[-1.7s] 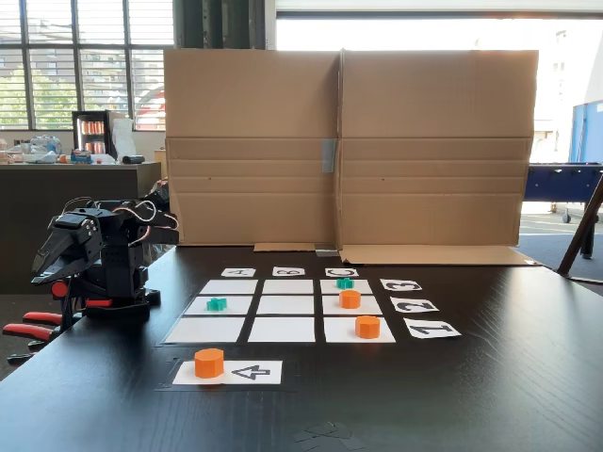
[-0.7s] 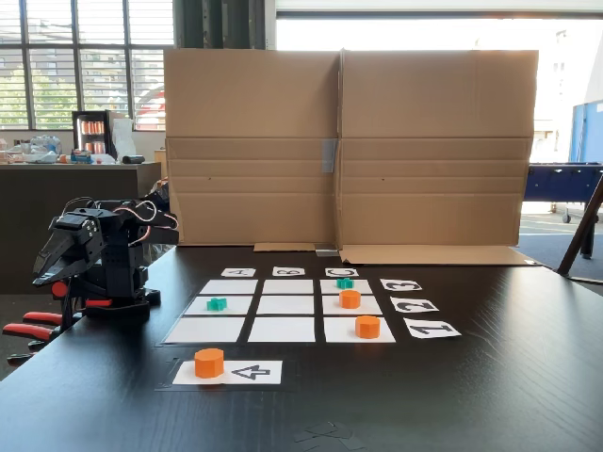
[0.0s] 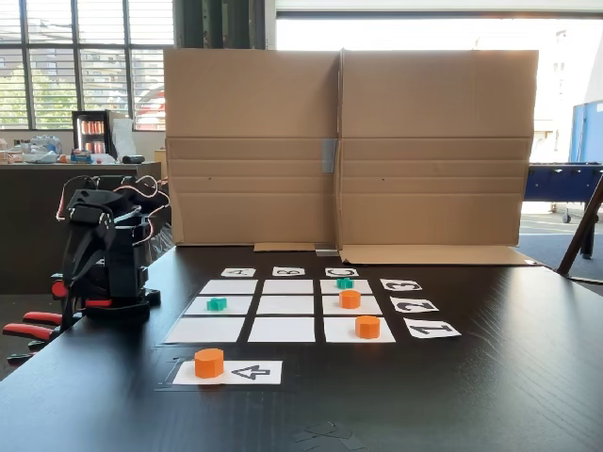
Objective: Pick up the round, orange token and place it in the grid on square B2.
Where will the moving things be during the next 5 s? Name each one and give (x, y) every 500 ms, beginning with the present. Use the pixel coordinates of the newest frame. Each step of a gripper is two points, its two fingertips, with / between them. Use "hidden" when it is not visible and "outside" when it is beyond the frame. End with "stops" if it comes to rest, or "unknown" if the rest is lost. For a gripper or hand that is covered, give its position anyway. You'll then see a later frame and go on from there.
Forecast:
black robot gripper: (69, 290)/(67, 286) (86, 290)/(86, 287) (103, 289)/(105, 287) (121, 289)/(123, 287) (141, 325)/(185, 311) (159, 347)/(222, 327) (176, 360)/(243, 338) (193, 372)/(263, 348) (194, 372)/(253, 365) (195, 372)/(241, 369) (196, 372)/(229, 373)

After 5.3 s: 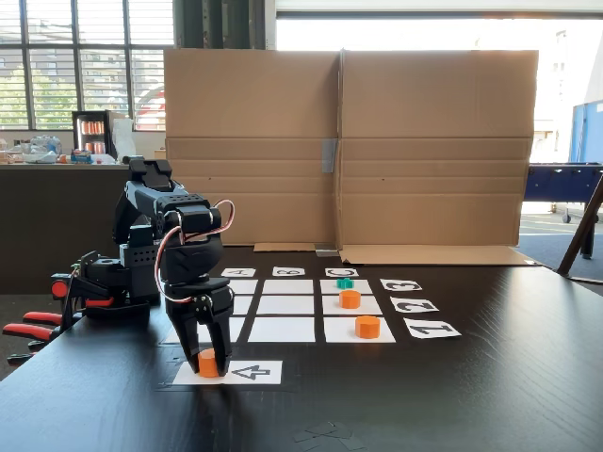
round orange token: (212, 363) (179, 315) (147, 266) (214, 226) (270, 226) (268, 258) (272, 289) (276, 299) (279, 301) stops
black robot gripper: (197, 372)/(222, 375) (166, 326)/(187, 322) (135, 281)/(152, 268) (200, 240)/(224, 223) (261, 237)/(285, 226) (258, 265)/(282, 259) (260, 296)/(285, 295) (263, 306)/(292, 304) (264, 308)/(318, 295) (233, 294)/(283, 276) (160, 260)/(174, 250)

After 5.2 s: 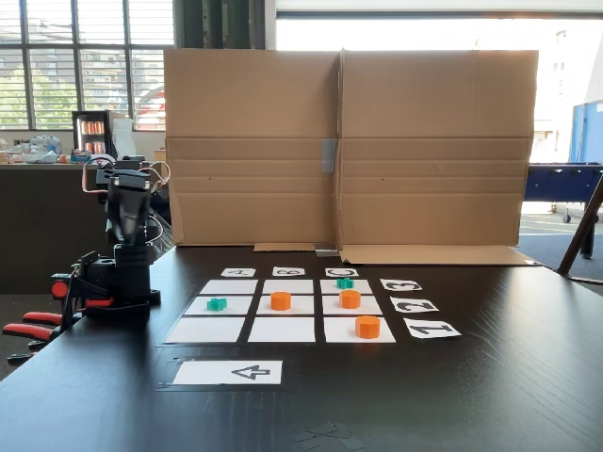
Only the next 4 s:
black robot gripper: (130, 246)/(130, 239) (36, 285)/(37, 282) stops

